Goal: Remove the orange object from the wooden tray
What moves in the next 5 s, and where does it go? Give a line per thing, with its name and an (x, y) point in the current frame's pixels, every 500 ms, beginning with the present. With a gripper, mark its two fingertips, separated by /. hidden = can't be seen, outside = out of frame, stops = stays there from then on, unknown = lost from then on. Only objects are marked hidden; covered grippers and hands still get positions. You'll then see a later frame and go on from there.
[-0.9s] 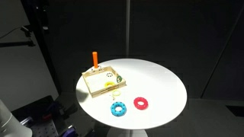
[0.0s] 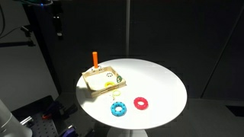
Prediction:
orange ring: (109, 85) (109, 85) (109, 85) (109, 85) (109, 85) (109, 85) (109, 85) (109, 85) (109, 84) (111, 81) (115, 76)
gripper: (60, 41)/(60, 37) (83, 53)/(81, 49) (96, 65)/(93, 60) (102, 73)/(99, 68) (103, 75)/(100, 69) (107, 80)/(104, 74) (110, 82)/(106, 76) (110, 84)/(107, 78) (110, 85)/(108, 80) (111, 82)/(110, 81) (114, 74)/(114, 73)

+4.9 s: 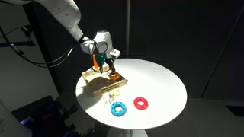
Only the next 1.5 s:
orange ring: (114, 76) (119, 78) (119, 95) (121, 97)
gripper: (114, 75)/(113, 74) (119, 76)/(118, 76) (119, 90)/(118, 87) (112, 89)/(111, 83)

